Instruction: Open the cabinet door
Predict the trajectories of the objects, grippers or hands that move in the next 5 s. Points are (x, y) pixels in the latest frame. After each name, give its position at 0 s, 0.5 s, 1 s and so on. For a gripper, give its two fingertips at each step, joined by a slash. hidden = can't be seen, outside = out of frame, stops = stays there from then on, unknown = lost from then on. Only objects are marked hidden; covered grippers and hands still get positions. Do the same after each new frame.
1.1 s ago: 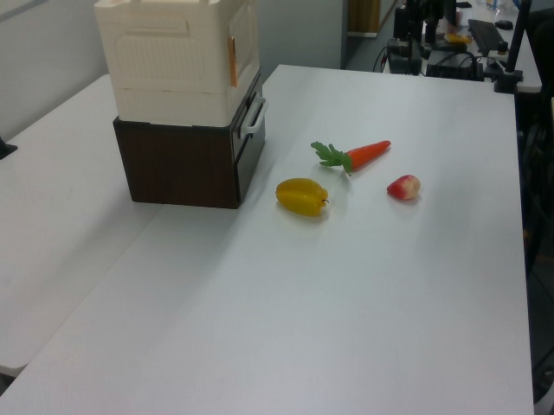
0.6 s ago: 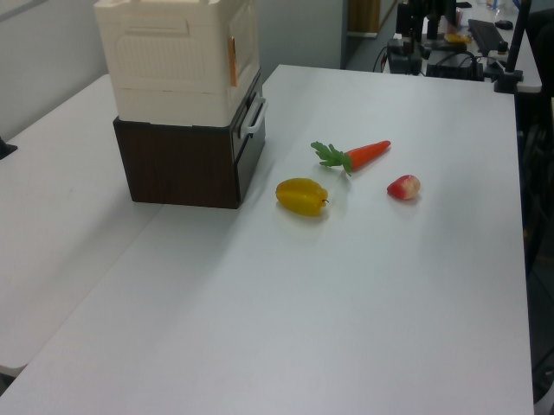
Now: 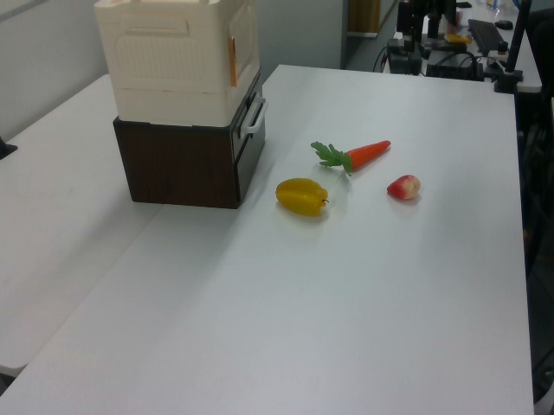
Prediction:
cream cabinet door with orange handle: (243, 46) (243, 46) (243, 46) (243, 46) (243, 46) (243, 46) (241, 46) (237, 46) (238, 47) (246, 47) (266, 45)
gripper: (432, 36)/(409, 49) (432, 32)/(409, 44) (414, 51)/(395, 61) (338, 72)/(320, 78) (287, 63)/(270, 73) (252, 58)/(237, 71) (230, 59)/(219, 69) (224, 63)/(220, 66) (225, 63)/(223, 66) (247, 63)/(244, 65) (283, 63)/(281, 65)

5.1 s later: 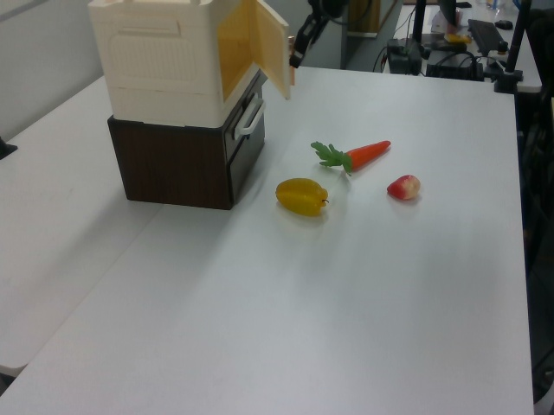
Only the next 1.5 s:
cream cabinet door with orange handle: (272, 45) (285, 42) (291, 40) (296, 38)
gripper: (295, 62)/(293, 64) (348, 68)/(343, 72) (407, 39)/(391, 49) (419, 38)/(402, 51)

